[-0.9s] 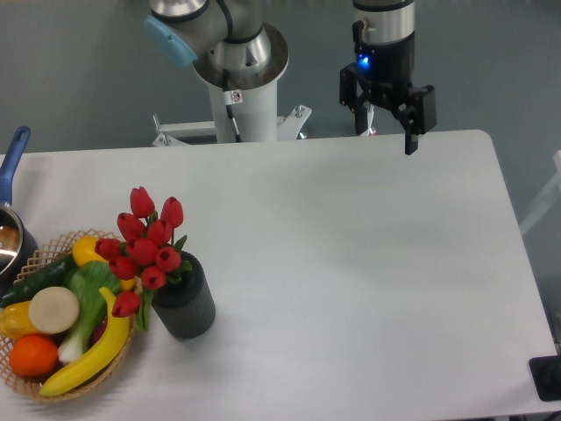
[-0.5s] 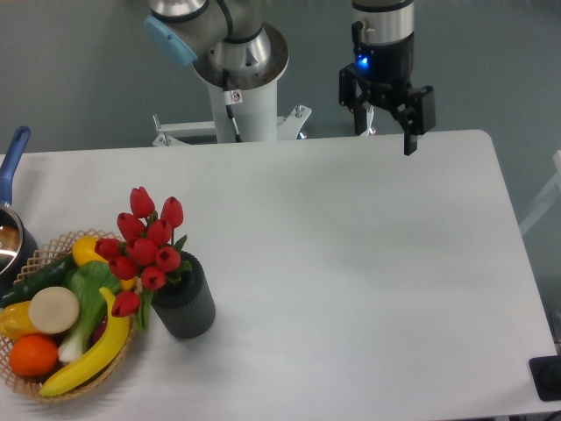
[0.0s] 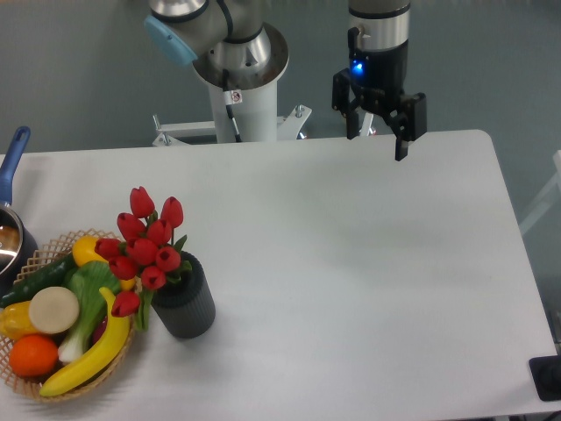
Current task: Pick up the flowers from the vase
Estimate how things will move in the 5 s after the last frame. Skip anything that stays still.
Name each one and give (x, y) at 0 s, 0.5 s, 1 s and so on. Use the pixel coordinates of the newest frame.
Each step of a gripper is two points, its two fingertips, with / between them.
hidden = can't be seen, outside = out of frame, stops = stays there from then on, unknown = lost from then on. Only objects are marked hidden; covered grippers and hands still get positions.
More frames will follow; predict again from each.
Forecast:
gripper: (399, 157)/(354, 137) (378, 165)/(333, 145) (329, 187)/(285, 163) (287, 207)/(247, 179) (245, 223)/(207, 189) (221, 239)/(185, 201) (211, 249)/(176, 211) (197, 267)/(164, 227) (183, 276)/(151, 235) (174, 280)/(143, 238) (173, 280)/(142, 238)

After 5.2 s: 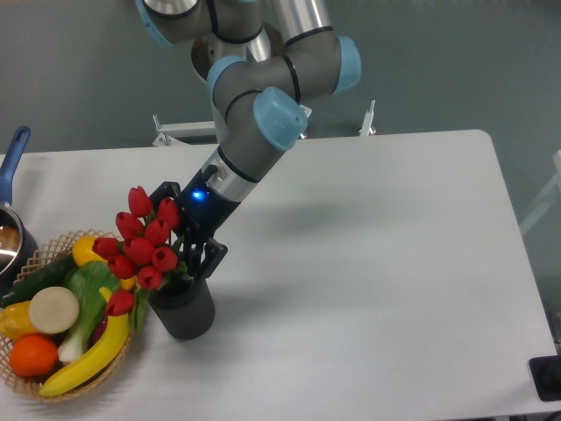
red tulip bouquet: (145, 253) (145, 253) (143, 251) (135, 247) (134, 251) (135, 252) (138, 245) (134, 229) (131, 214) (149, 201) (185, 190)
gripper: (173, 281)/(143, 239) (173, 284)/(143, 241) (168, 285)/(139, 241) (160, 281)/(139, 250) (158, 281)/(142, 259) (161, 282)/(144, 261) (163, 278)/(143, 256) (155, 265)/(134, 242) (150, 255)/(126, 230) (165, 243)/(138, 217) (189, 236)/(161, 209)

